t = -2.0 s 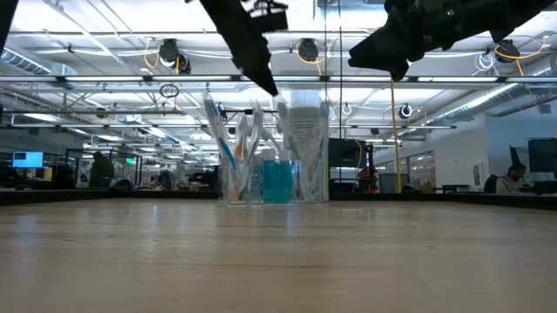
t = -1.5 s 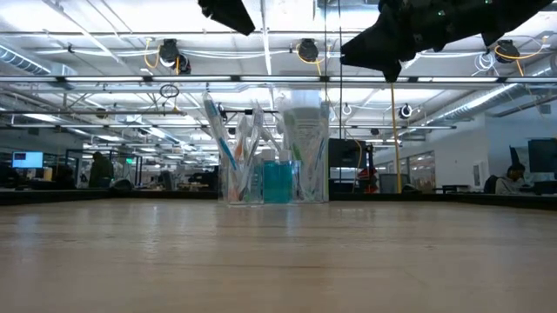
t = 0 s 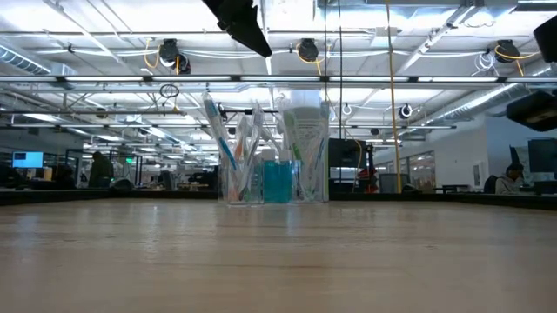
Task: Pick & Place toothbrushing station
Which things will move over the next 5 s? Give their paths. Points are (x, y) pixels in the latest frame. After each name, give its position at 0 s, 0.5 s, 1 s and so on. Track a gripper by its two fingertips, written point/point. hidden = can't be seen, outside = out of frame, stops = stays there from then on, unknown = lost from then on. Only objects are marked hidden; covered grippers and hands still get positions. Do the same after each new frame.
wrapped green toothbrush: hidden hidden hidden hidden (361, 54) (347, 55) (333, 57) (329, 57) (330, 56) (327, 48) (324, 45)
robot's left gripper: (268, 56)/(269, 55) (268, 56)/(269, 55) (269, 54)/(271, 53) (275, 47)/(280, 28) (297, 56)/(307, 31) (330, 73)/(338, 45) (337, 78)/(344, 51) (342, 62)/(343, 57) (339, 64)/(340, 64) (334, 64)/(334, 63) (332, 65)/(332, 65)
robot's right gripper: outside outside outside (426, 45)/(426, 42) (354, 58)/(354, 56) (333, 64)/(332, 61) (331, 64)/(331, 61) (331, 66)/(330, 62) (332, 65)/(330, 58) (324, 32)/(323, 29) (323, 32)/(323, 29)

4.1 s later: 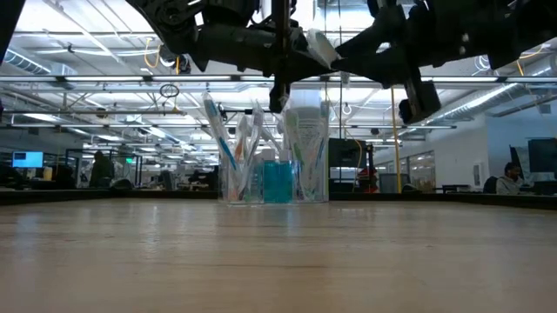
wrapped green toothbrush: (330, 56) (326, 46) (324, 47) (306, 56) (277, 73) (253, 108) (243, 142) (240, 151) stops
robot's left gripper: (338, 65)/(338, 64) (333, 65)/(333, 64) (332, 65)/(332, 65) (326, 66)/(326, 66) (282, 40)/(282, 40) (274, 70)/(274, 70) (252, 104)/(252, 104) (236, 119)/(236, 119) (238, 129)/(239, 129) (234, 128)/(245, 128) (233, 93)/(246, 92)
robot's right gripper: (331, 63)/(330, 57) (323, 34)/(323, 31) (323, 33)/(323, 30) (325, 37)/(323, 26) (329, 48)/(324, 34) stops

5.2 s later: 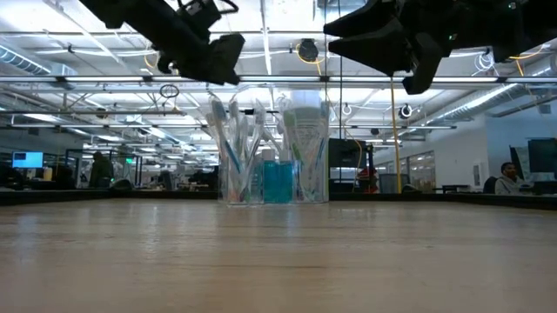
wrapped orange toothbrush: hidden hidden hidden hidden hidden hidden hidden hidden (303, 91) (306, 108) (308, 125)
robot's left gripper: (226, 84)/(239, 83) (228, 57)/(239, 56) (233, 60)/(242, 61) (241, 55)/(248, 57) (242, 54)/(248, 57) (241, 55)/(249, 56) (240, 57)/(248, 57) (239, 70)/(246, 66) (240, 66)/(248, 59) stops
robot's right gripper: (328, 47)/(324, 32) (318, 12)/(317, 11) (366, 94)/(360, 104) outside outside outside outside (319, 49)/(319, 49) (301, 98)/(302, 98) (297, 126)/(298, 126) (297, 125)/(302, 124)

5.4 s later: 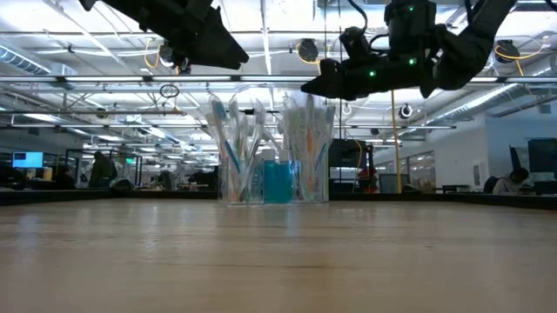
robot's left gripper: (241, 65)/(248, 58) (241, 65)/(248, 58) (241, 65)/(248, 58) (235, 65)/(243, 60) (199, 20)/(204, 14) (183, 12)/(188, 4) (166, 13)/(169, 4) (147, 1)/outside outside (129, 20)/(119, 9) (134, 34)/(122, 24)
robot's right gripper: (304, 89)/(312, 90) (311, 106)/(311, 106) (309, 97)/(311, 97) (314, 107)/(320, 105) (354, 52)/(357, 54) (364, 28)/(367, 33) (380, 23)/(382, 29) outside/(413, 9) (446, 5)/(432, 20) (470, 8)/(452, 24) (472, 24)/(452, 39)

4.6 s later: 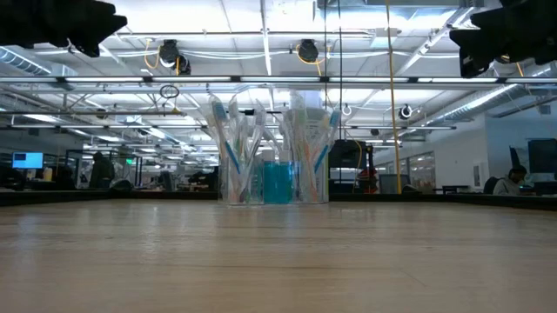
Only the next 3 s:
robot's left gripper: (128, 21)/(116, 10) (134, 35)/(123, 25) (132, 30)/(119, 19) stops
robot's right gripper: (473, 11)/(454, 26) (470, 31)/(451, 45) (465, 52)/(447, 65) (465, 58)/(447, 71) stops

